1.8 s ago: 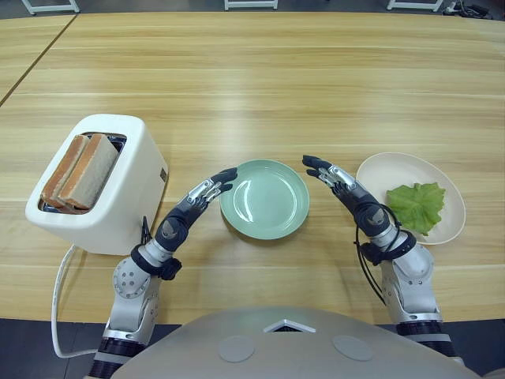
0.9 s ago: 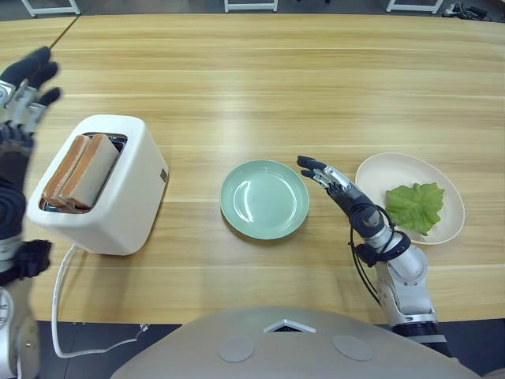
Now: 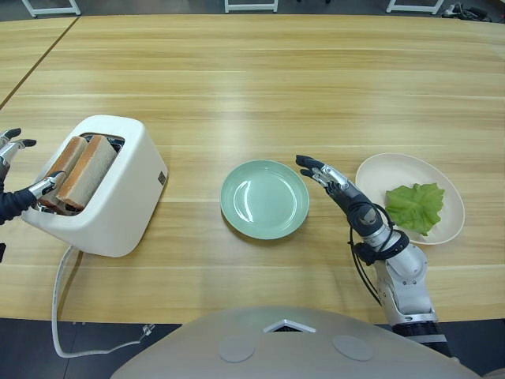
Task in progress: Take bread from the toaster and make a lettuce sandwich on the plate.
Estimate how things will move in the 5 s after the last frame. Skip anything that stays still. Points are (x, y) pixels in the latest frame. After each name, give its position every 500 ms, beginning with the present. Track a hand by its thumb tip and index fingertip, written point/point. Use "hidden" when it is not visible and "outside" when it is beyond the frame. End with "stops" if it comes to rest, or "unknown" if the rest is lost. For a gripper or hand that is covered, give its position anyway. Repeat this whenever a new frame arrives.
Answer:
white bread slice: (68, 174) (65, 171) (52, 147) (224, 141) (270, 170) (279, 193) stops
green lettuce leaf: (415, 207) (415, 207) (415, 207) (415, 207) (415, 207) (415, 207) (416, 206) (396, 201) (345, 191) (294, 182) (274, 183)
green plate: (264, 199) (264, 199) (264, 199) (264, 199) (272, 195) (279, 193) stops
left robot hand: (64, 174)/(36, 142) (65, 192)/(54, 160) (44, 145)/(28, 126) (218, 143)/(215, 120) (274, 192)/(275, 153) (285, 224)/(285, 170) (265, 210)/(256, 153) (244, 203)/(233, 146) (246, 204)/(236, 148) (248, 206)/(239, 151) (247, 208)/(238, 154)
right robot hand: (367, 215)/(296, 156) (368, 215)/(297, 156) (369, 216)/(297, 156) (373, 190)/(310, 135) (383, 179)/(357, 133) (396, 194)/(398, 155) (409, 218)/(409, 187) (392, 209)/(385, 187) (344, 205)/(333, 177) (296, 202)/(280, 167) (284, 196)/(265, 152)

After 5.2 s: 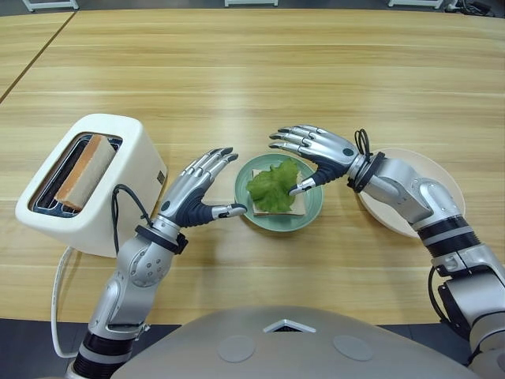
white bread slice: (279, 193) (279, 193) (279, 193) (279, 193) (279, 193) (280, 194) (283, 196) (283, 197) (282, 197) (275, 176) (270, 158)
white bread slice: (88, 174) (89, 174) (90, 173) (85, 161) (177, 122) (258, 155) (279, 178) (274, 182) (271, 183) (262, 165) (256, 148)
green lettuce leaf: (274, 187) (274, 187) (274, 187) (274, 187) (274, 187) (276, 188) (279, 191) (279, 190) (278, 190) (270, 170) (264, 153)
green plate: (279, 193) (279, 193) (279, 193) (279, 193) (279, 193) (279, 193) (280, 194) (281, 194) (280, 194) (271, 174) (266, 157)
left robot hand: (246, 209)/(238, 156) (182, 200)/(169, 161) (118, 190)/(100, 167) (83, 167)/(63, 151) (171, 116)/(155, 92) (259, 156)/(257, 136) (283, 196)/(287, 167) (316, 226)/(314, 163) (265, 258)/(267, 228) (240, 233)/(244, 223) (227, 209)/(237, 184)
right robot hand: (289, 193)/(269, 145) (306, 201)/(280, 145) (324, 210)/(290, 144) (329, 214)/(294, 144) (328, 192)/(302, 126) (329, 176)/(309, 113) (321, 179)/(301, 120) (311, 197)/(290, 143) (320, 253)/(309, 233) (302, 237)/(299, 230) (309, 204)/(289, 181)

